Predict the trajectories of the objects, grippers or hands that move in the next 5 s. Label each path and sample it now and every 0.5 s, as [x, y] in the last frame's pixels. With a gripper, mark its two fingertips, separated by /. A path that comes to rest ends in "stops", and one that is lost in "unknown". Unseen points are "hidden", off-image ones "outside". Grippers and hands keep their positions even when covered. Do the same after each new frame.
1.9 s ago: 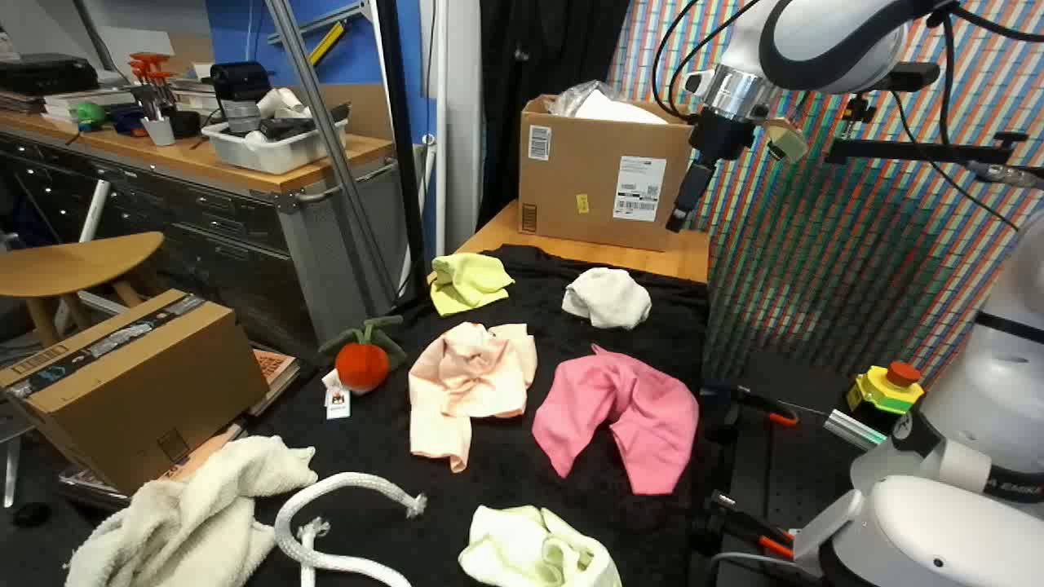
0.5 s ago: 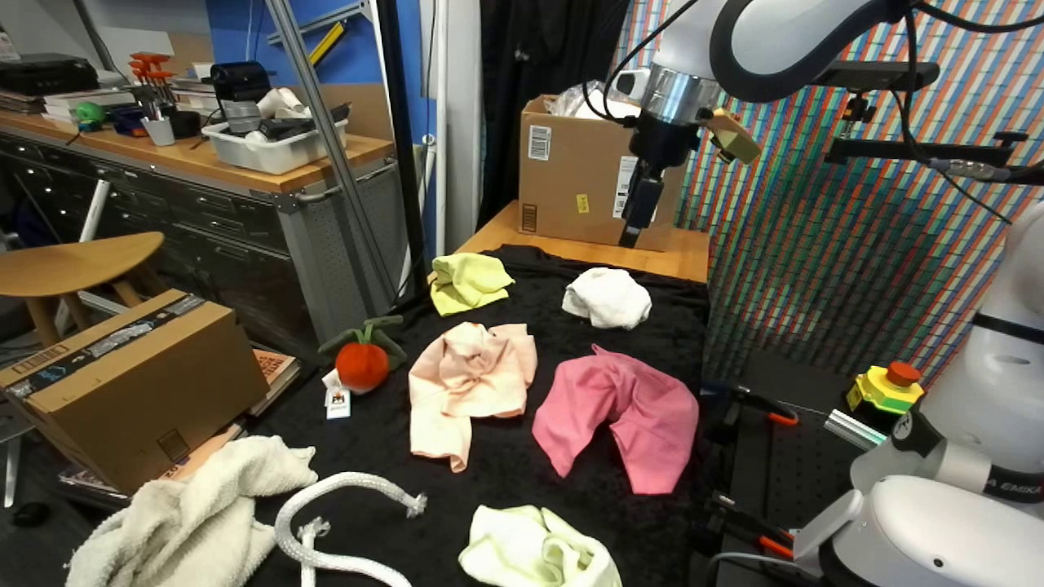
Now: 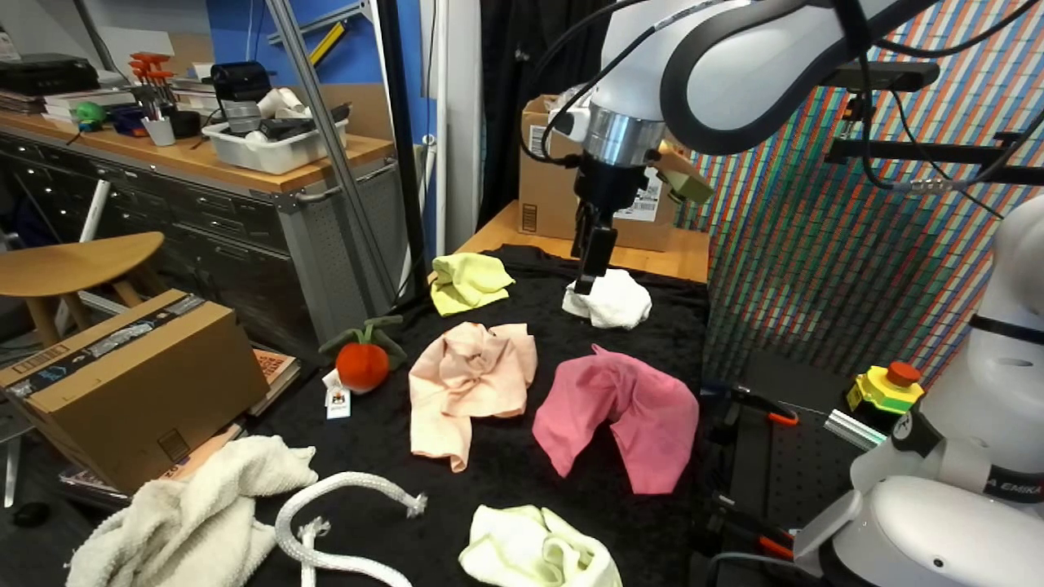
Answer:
gripper: [577, 256]/[581, 290] [543, 292]/[554, 334] [506, 329]/[521, 377] [473, 343]/[483, 391] [445, 347]/[451, 395] [394, 349]/[396, 402] [331, 387]/[322, 451] [280, 410]/[260, 481] [250, 428]/[220, 505] [230, 438]/[195, 520] [240, 454]/[207, 535]

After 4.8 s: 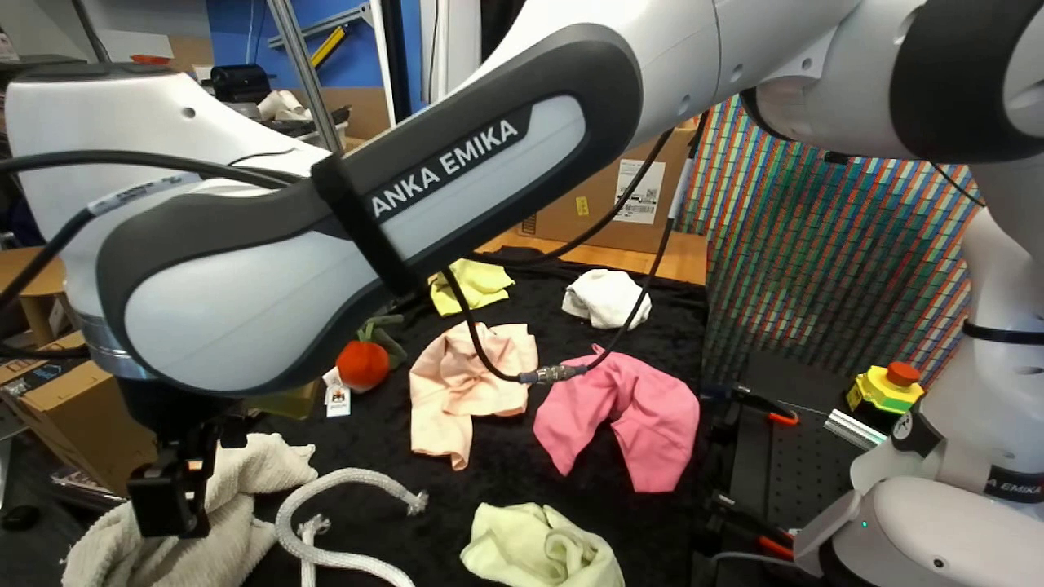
cream frayed towel: [183, 525] [183, 525] [183, 525] [182, 526] [181, 528] [181, 529] [180, 531] [181, 528] [180, 511] [197, 469] [257, 416]
white rope: [343, 532] [343, 532] [343, 532] [343, 532] [343, 532] [343, 532] [343, 532] [343, 532] [343, 532] [350, 528] [365, 519]
gripper: [233, 444]/[199, 526] [242, 469]/[210, 550] [227, 482]/[193, 562] [217, 475]/[181, 552] [220, 453]/[186, 525] [225, 467]/[194, 536] [220, 487]/[209, 511] [235, 495]/[232, 501] [236, 456]/[234, 461] [256, 371]/[254, 375] [313, 270]/[311, 273]

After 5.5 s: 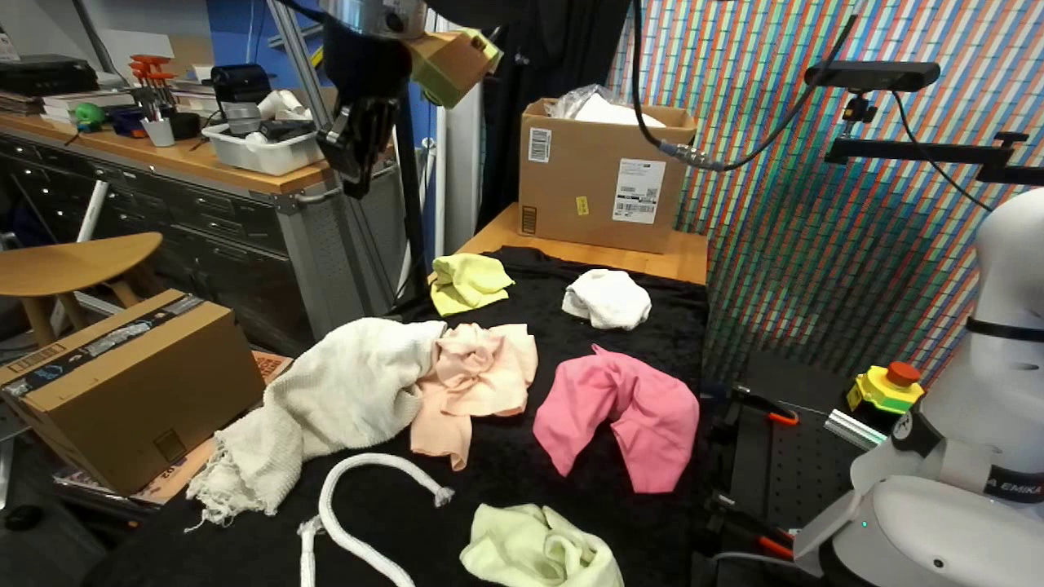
gripper: [358, 188]/[356, 191] [413, 200]/[411, 203] [484, 281]/[472, 301] [531, 338]/[511, 379] [561, 382]/[539, 427] [563, 434]/[531, 484] [577, 466]/[540, 525] [585, 487]/[547, 547] [598, 514]/[555, 575] [601, 544]/[574, 585] [581, 561]/[580, 564]

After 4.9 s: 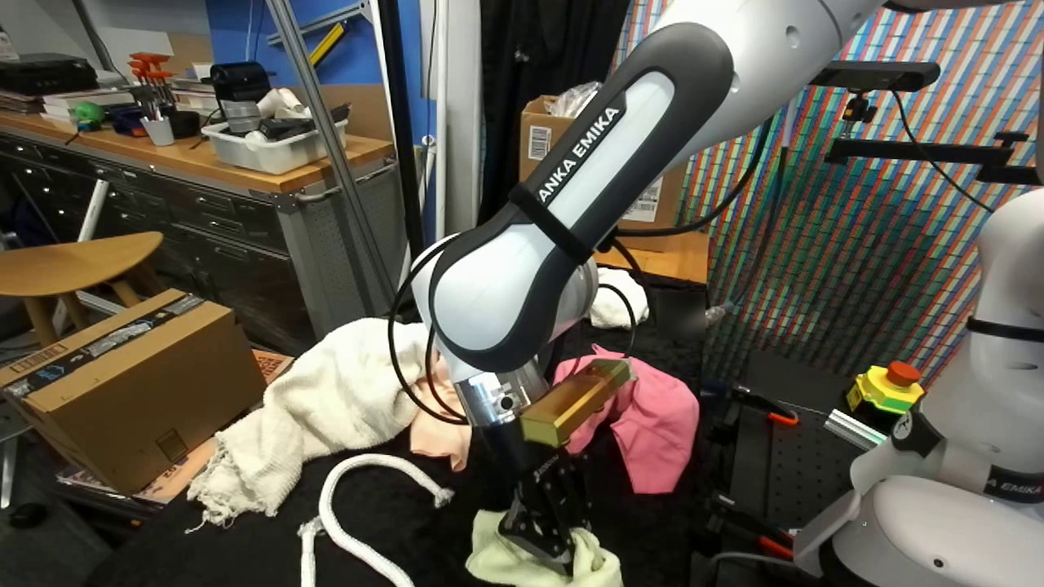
pale green cloth: [543, 558] [534, 538] [513, 497] [467, 412] [437, 368] [422, 362] [407, 355] [399, 376] [396, 416] [403, 463] [403, 463]
gripper: [590, 561]/[582, 573] [558, 531]/[555, 534] [499, 430]/[496, 432] [450, 327]/[448, 327] [406, 239]/[404, 239] [376, 199]/[374, 198] [372, 238]/[370, 238] [357, 302]/[355, 302] [372, 335]/[356, 344] [403, 310]/[363, 328] [453, 294]/[417, 308]

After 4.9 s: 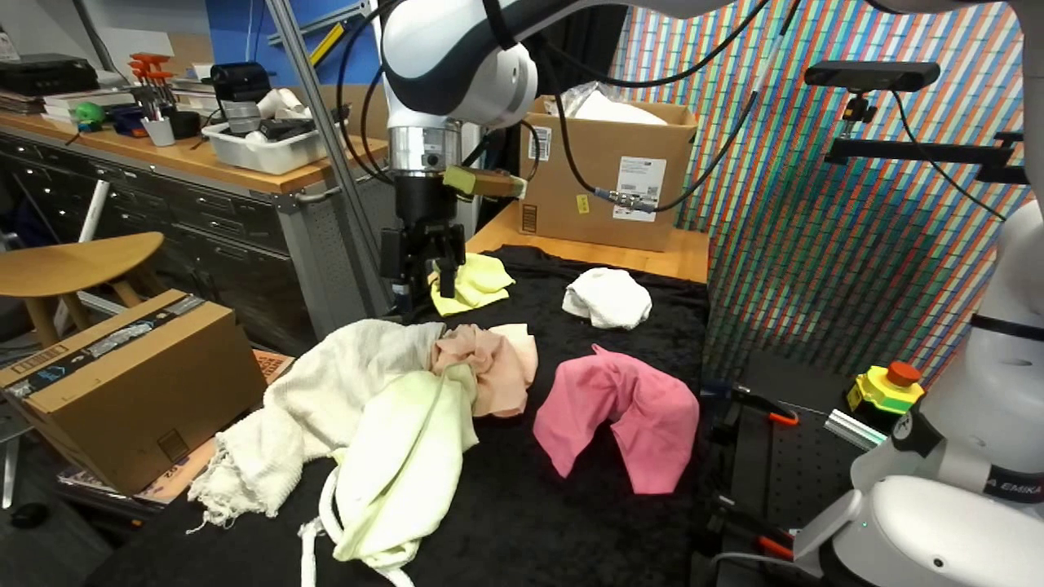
gripper: [446, 297]/[410, 311] [487, 270]/[455, 283] [493, 230]/[463, 240] [498, 215]/[474, 226] [488, 223]/[478, 237] [470, 236]/[469, 252] [462, 254]/[466, 270] [463, 264]/[467, 279] [459, 262]/[462, 278] [455, 266]/[458, 282] [456, 279]/[458, 288]

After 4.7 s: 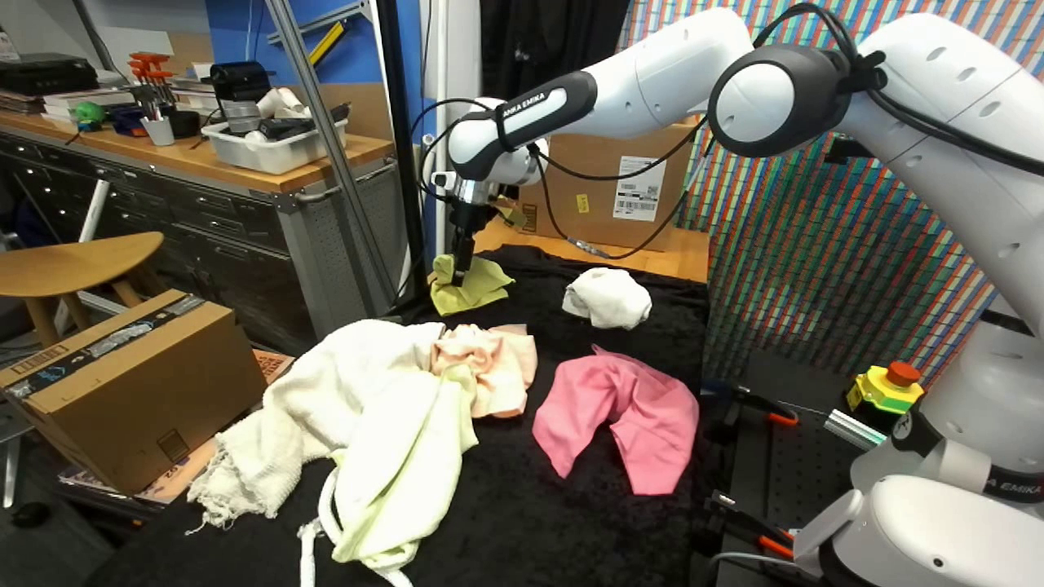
yellow cloth: [467, 284] [467, 281] [468, 278] [471, 264] [481, 229] [481, 214] [470, 223] [459, 231] [430, 280] [393, 316] [350, 328]
gripper: [455, 270]/[458, 285] [456, 279]/[457, 286] [460, 273]/[460, 274] [468, 253]/[468, 254] [487, 211]/[487, 211] [499, 163]/[499, 164] [498, 150]/[499, 150] [469, 184]/[470, 184] [431, 250]/[432, 250] [381, 301]/[381, 302] [323, 316]/[323, 317]

